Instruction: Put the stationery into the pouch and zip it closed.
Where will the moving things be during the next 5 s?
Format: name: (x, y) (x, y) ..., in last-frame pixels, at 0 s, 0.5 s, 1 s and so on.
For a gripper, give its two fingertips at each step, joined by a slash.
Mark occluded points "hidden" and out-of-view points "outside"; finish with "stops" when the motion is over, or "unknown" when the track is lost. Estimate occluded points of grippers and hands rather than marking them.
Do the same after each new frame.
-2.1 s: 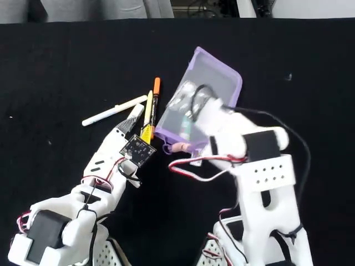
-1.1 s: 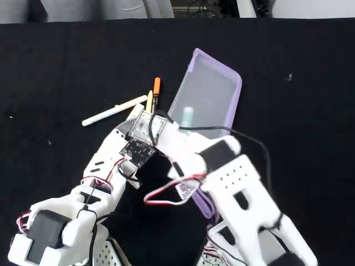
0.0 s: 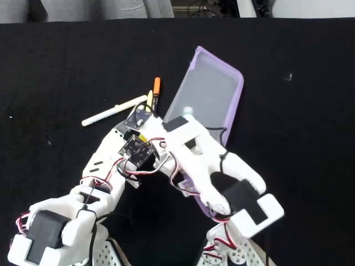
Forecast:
left gripper: (137, 116)/(148, 124) (138, 116)/(149, 124) (138, 115)/(149, 122) (138, 110)/(150, 116) (136, 106)/(149, 112) (135, 107)/(148, 112) (134, 107)/(148, 112) (133, 108)/(149, 113) (133, 110)/(153, 116) (132, 111)/(157, 119) (132, 112)/(159, 121)
right gripper: (162, 145)/(177, 135) (170, 141)/(181, 134) (172, 140)/(178, 135) (172, 137)/(176, 133) (172, 133)/(176, 130) (172, 132)/(176, 129) (172, 131)/(176, 128) (172, 130)/(177, 127) (174, 129)/(178, 126) (175, 128)/(179, 125) (176, 124)/(181, 121)

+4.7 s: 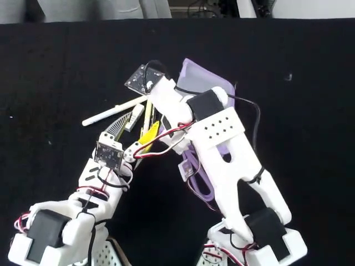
purple mesh zipper pouch: (199, 106) (200, 103) (201, 101) (201, 99) (201, 99) (201, 100) (200, 100) (199, 100) stops
left gripper: (132, 112)/(159, 121) (133, 112)/(159, 121) (133, 112)/(160, 121) (135, 113)/(161, 123) (137, 118)/(163, 129) (137, 120)/(164, 131) (137, 119)/(163, 129) (137, 117)/(160, 126) (137, 116)/(159, 124) (137, 116)/(161, 130) (138, 115)/(161, 130)
right gripper: (175, 127)/(180, 124) (177, 122)/(181, 118) (177, 116)/(182, 113) (176, 114)/(180, 110) (175, 114)/(180, 111) (176, 115)/(180, 112) (173, 117)/(177, 114) (170, 120)/(175, 117) (170, 121)/(175, 118) (169, 123)/(173, 120) (168, 124)/(172, 120)

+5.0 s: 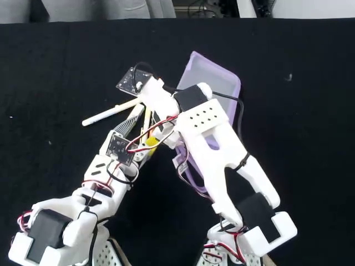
purple mesh zipper pouch: (198, 102) (197, 104) (191, 101) (195, 109) (199, 116) (199, 115) (196, 111) (191, 103) (191, 103) (191, 103) (194, 105)
left gripper: (138, 115)/(161, 130) (140, 114)/(160, 127) (140, 114)/(147, 117) (141, 113)/(147, 116) (142, 112)/(146, 115) (143, 111)/(146, 113) (141, 111)/(144, 113) (139, 109)/(143, 111) (140, 110)/(143, 112) (141, 110)/(144, 112) (144, 111)/(151, 118)
right gripper: (168, 124)/(172, 120) (165, 128)/(170, 125) (165, 128)/(170, 125) (168, 131)/(173, 127) (173, 133)/(178, 130) (185, 135)/(189, 132) (200, 136)/(204, 133) (216, 135)/(220, 132) (224, 136)/(228, 134) (226, 136)/(231, 133) (223, 139)/(228, 136)

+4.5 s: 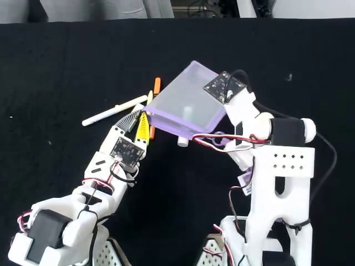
purple mesh zipper pouch: (191, 103) (194, 105) (197, 107) (200, 109) (193, 105) (186, 100) (175, 97) (149, 95) (126, 95) (114, 106) (93, 117)
left gripper: (141, 110)/(144, 112) (144, 111)/(151, 118) (147, 113)/(159, 125) (150, 114)/(166, 131) (148, 111)/(161, 125) (146, 109)/(155, 118) (139, 105)/(145, 111) (112, 98)/(117, 102) (88, 94)/(92, 97) (72, 101)/(78, 105) (52, 113)/(57, 116)
right gripper: (226, 136)/(231, 133) (223, 139)/(228, 136) (220, 142)/(225, 140) (217, 146)/(222, 143) (217, 144)/(227, 140) (216, 141)/(231, 137) (217, 138)/(236, 133) (221, 132)/(242, 127) (224, 127)/(247, 121) (216, 116)/(239, 111) (198, 103)/(221, 98)

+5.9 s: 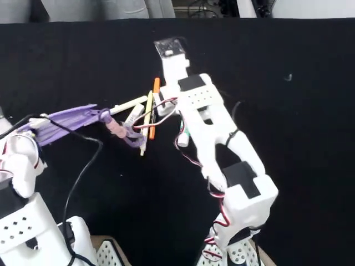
purple mesh zipper pouch: (59, 125) (53, 122) (54, 123) (55, 123) (55, 123) (55, 123) (55, 123) (56, 122) (59, 120) (61, 119) (60, 111)
orange and black marker: (155, 108) (155, 108) (155, 108) (155, 108) (154, 109) (154, 109) (154, 112) (152, 107) (143, 87) (135, 67) (127, 47)
left gripper: (23, 130)/(28, 132) (19, 131)/(24, 134) (21, 131)/(26, 134) (21, 131)/(26, 134) (21, 131)/(26, 134) (21, 131)/(26, 134) (21, 131)/(26, 134) (22, 130)/(27, 133) (25, 128)/(30, 131) (28, 126)/(33, 129) (26, 120)/(31, 123)
right gripper: (168, 98)/(188, 92) (151, 90)/(171, 84) (153, 87)/(172, 81) (153, 99)/(171, 94) (150, 108)/(168, 103) (146, 109)/(163, 104) (149, 111)/(160, 108) (149, 105)/(155, 103) (141, 85)/(147, 83) (132, 66)/(139, 64) (124, 47)/(131, 44)

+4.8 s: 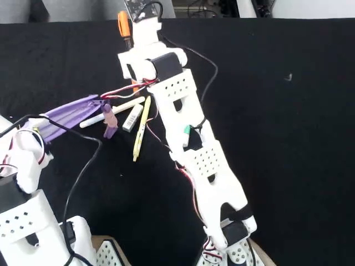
purple mesh zipper pouch: (63, 117) (57, 101) (58, 102) (65, 102) (69, 102) (71, 94) (81, 95) (84, 95) (87, 95) (87, 96) (89, 94)
orange and black marker: (130, 55) (123, 34) (117, 32) (123, 32) (124, 47) (124, 57) (134, 68) (124, 63) (112, 64) (105, 71) (93, 79)
left gripper: (29, 125)/(34, 128) (20, 112)/(25, 115) (22, 112)/(27, 115) (30, 112)/(35, 115) (34, 111)/(39, 114) (33, 106)/(38, 109) (43, 105)/(48, 109) (44, 105)/(49, 108) (48, 104)/(53, 108) stops
right gripper: (127, 54)/(134, 52) (120, 35)/(127, 33) (110, 35)/(120, 30) (113, 33)/(127, 27) (114, 52)/(129, 44) (115, 65)/(130, 57) (125, 79)/(140, 70) (114, 69)/(129, 61) (103, 66)/(118, 59) (97, 76)/(110, 66) (87, 79)/(97, 71)

